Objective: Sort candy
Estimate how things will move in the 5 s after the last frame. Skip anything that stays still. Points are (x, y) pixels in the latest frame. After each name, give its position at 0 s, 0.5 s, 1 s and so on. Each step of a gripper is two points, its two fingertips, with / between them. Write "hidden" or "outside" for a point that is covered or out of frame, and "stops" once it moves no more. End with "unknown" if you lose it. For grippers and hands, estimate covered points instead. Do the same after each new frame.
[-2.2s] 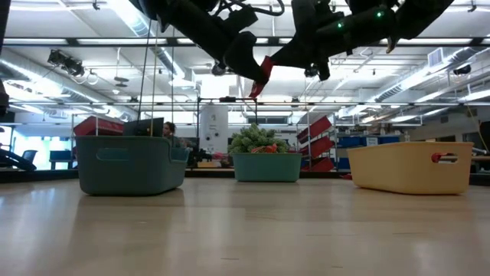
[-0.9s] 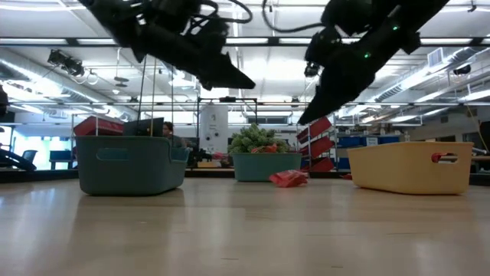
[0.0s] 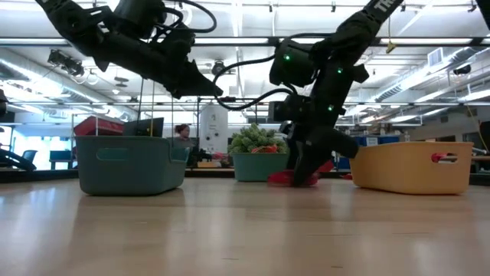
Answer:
red candy packet: (292, 179) (310, 111) hidden hidden hidden hidden hidden hidden hidden hidden hidden
red candy packet: hidden hidden hidden hidden hidden hidden hidden hidden hidden (211, 95) (228, 54)
robot's left gripper: (223, 93)/(223, 93) (223, 93)/(223, 93) (224, 91)/(224, 91) (218, 104)/(218, 104) (188, 114)/(190, 113) (139, 148)/(146, 150) (124, 170)/(135, 170) (122, 183)/(130, 182) (136, 176)/(136, 176) (210, 99)/(210, 98) (229, 58)/(228, 56)
robot's right gripper: (295, 187)/(289, 182) (307, 116)/(308, 116) (379, 135)/(382, 136) (398, 153)/(406, 154) (374, 128)/(386, 133) (363, 122)/(372, 127) (356, 119)/(365, 124) (354, 117)/(360, 122) (355, 117)/(357, 119) (324, 78)/(322, 82) (270, 38)/(267, 38)

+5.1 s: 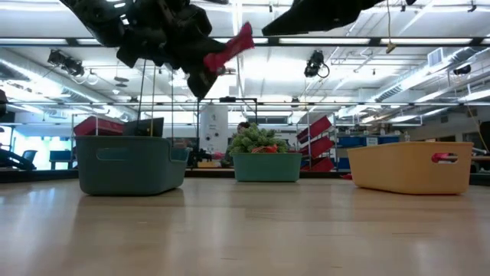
red candy packet: (230, 48) (240, 40) (251, 35) (266, 26) (309, 46) (368, 92) (378, 133) (378, 150) (381, 159) stops
robot's left gripper: (229, 53)/(228, 51) (244, 46)/(243, 44) (253, 40)/(251, 36) (258, 33)/(254, 25) (261, 42)/(257, 34) (251, 46)/(248, 40) (248, 60)/(246, 54) (246, 71)/(244, 66) (231, 88)/(229, 85) (173, 130)/(173, 130) (120, 153)/(120, 153)
robot's right gripper: (267, 33)/(264, 34) (262, 16)/(257, 22) (262, 25)/(261, 26) (270, 11)/(269, 12) (314, 25)/(314, 26) (369, 81)/(369, 82) (375, 126)/(375, 125) (372, 135)/(371, 136) (359, 95)/(355, 104) (343, 104)/(343, 106) (330, 95)/(329, 98)

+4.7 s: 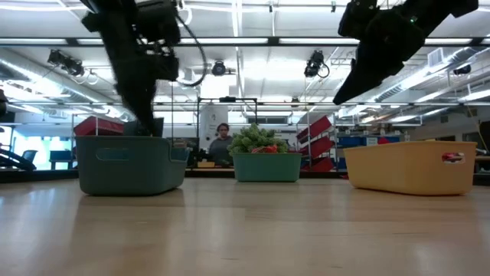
red candy packet: hidden hidden hidden hidden hidden (150, 134) (148, 107) (145, 138) (138, 153) hidden hidden
robot's left gripper: (152, 133)/(152, 133) (117, 156)/(117, 156) (113, 153)/(116, 156) (99, 171)/(103, 178) (108, 170)/(108, 171) (153, 112)/(153, 112) (137, 84)/(137, 84) (131, 127)/(131, 127) (128, 130)/(121, 130) (140, 125)/(139, 126) (144, 138)/(144, 138)
robot's right gripper: (337, 100)/(336, 102) (328, 94)/(327, 96) (324, 91)/(323, 94) (323, 90)/(322, 93) stops

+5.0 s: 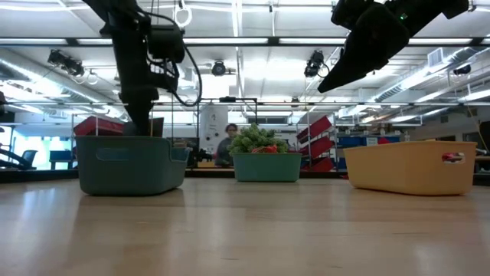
robot's left gripper: (145, 137)/(145, 137) (144, 156)/(146, 160) (135, 174)/(140, 177) (136, 173)/(136, 174) (135, 130)/(135, 130) (152, 96)/(151, 95) (138, 157)/(136, 158) (152, 163)/(138, 167) (175, 126)/(167, 126) (211, 86)/(209, 84) (211, 56)/(209, 55)
robot's right gripper: (321, 89)/(320, 90) (320, 90)/(320, 92) (320, 91)/(319, 92) (320, 91)/(319, 92) (319, 92)/(318, 93) (317, 94)/(317, 96) (317, 95)/(317, 96) (317, 95)/(317, 96) (317, 106)/(321, 106) (334, 126)/(340, 123) (352, 169)/(357, 163)

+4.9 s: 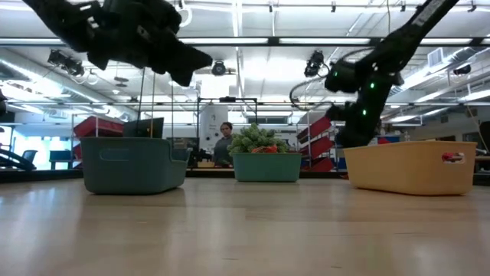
red Skittles packet: (358, 176) (359, 175) (353, 158) (322, 123) (254, 103) (186, 114) (160, 147) (150, 160) (144, 164) stops
robot's left gripper: (212, 62)/(210, 60) (208, 62)/(208, 61) (212, 74)/(212, 74) (207, 83)/(207, 83) (194, 93)/(194, 93) (190, 94)/(190, 94) (190, 95)/(190, 94) (190, 95)/(190, 95) (190, 99)/(190, 98) stops
robot's right gripper: (348, 162)/(353, 156) (358, 180)/(362, 175) (353, 153)/(353, 153) (331, 112)/(331, 112) (263, 78)/(263, 78) (189, 89)/(189, 89) (160, 125)/(160, 125) (156, 121)/(166, 126) (243, 93)/(243, 93) (320, 141)/(321, 141) (342, 171)/(355, 170)

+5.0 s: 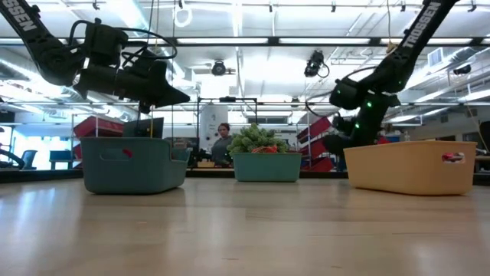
red Skittles packet: hidden hidden hidden hidden hidden hidden hidden (319, 117) (244, 90) (204, 112) (164, 135)
robot's right gripper: (342, 171)/(355, 170) (343, 169)/(360, 167) (356, 167)/(374, 163) (347, 160)/(361, 157) (358, 150)/(367, 151) (361, 169)/(377, 169) (359, 173)/(366, 172) (320, 112)/(320, 112) (246, 88)/(246, 88) (173, 104)/(173, 104) (143, 128)/(147, 132)

